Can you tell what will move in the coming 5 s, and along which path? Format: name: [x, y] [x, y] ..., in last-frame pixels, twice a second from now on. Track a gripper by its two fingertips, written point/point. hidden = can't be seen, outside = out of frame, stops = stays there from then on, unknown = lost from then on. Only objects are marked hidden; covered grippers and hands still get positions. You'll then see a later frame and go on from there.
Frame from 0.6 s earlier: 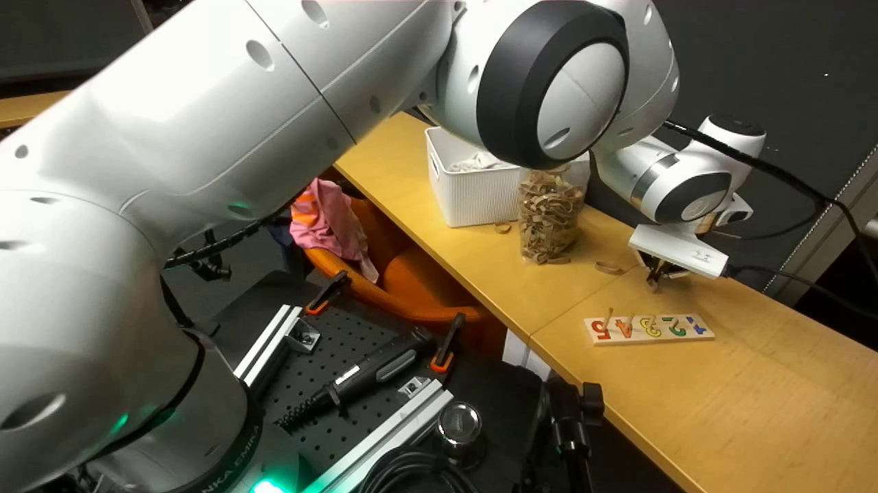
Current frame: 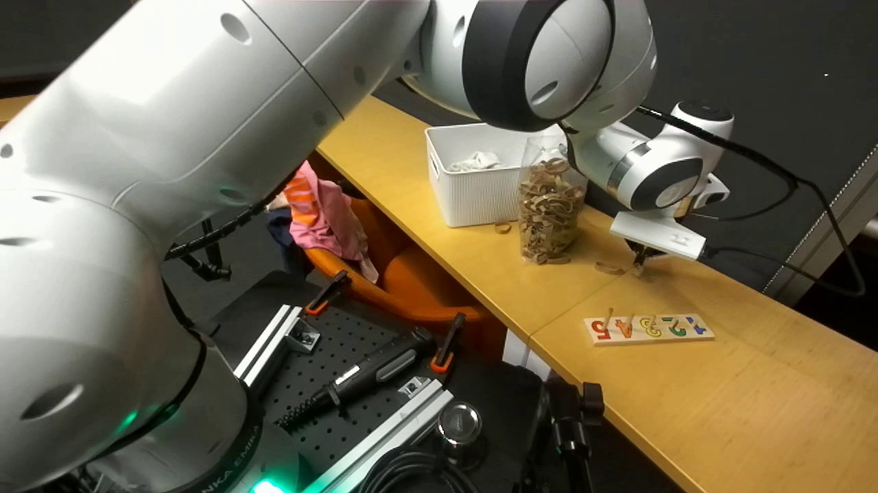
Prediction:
tan rubber band: [609, 268] [609, 268] [609, 268] [608, 270] [613, 266] [645, 232] [609, 179] [575, 130] [567, 148] stops
tan rubber band: [638, 270] [628, 267] [617, 264] [612, 267] [614, 264] [647, 231] [610, 177] [575, 129] [568, 146] stops
gripper: [640, 264]/[639, 264] [625, 259]/[610, 254] [627, 272]/[592, 260] [615, 272]/[601, 267] [612, 264]/[610, 264] [653, 227]/[652, 226] [636, 146]/[634, 146] [578, 121]/[577, 122] [570, 140]/[569, 140] [577, 144]/[576, 144] [567, 141]/[566, 141]

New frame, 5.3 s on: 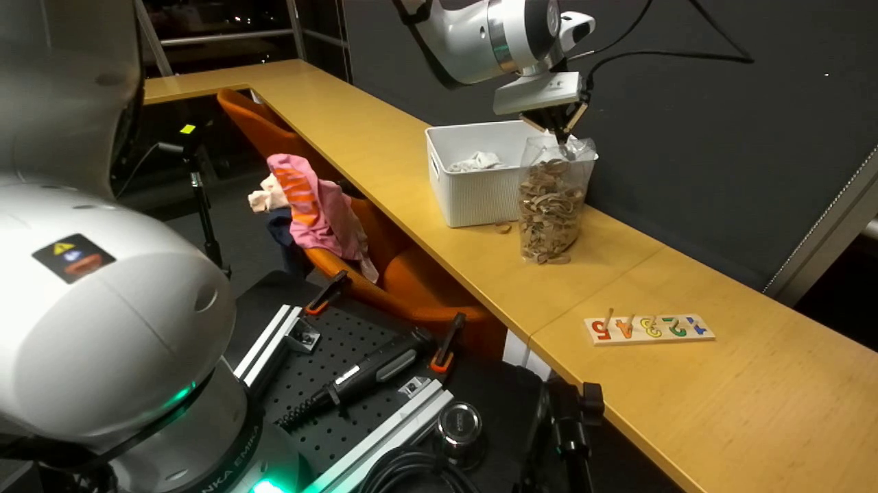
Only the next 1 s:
tan rubber band: [561, 148] [559, 160] [557, 167]
tan rubber band: [562, 147] [562, 160] [562, 167]
gripper: [565, 140]/[563, 140] [570, 135]/[561, 137] [584, 127]/[549, 133]

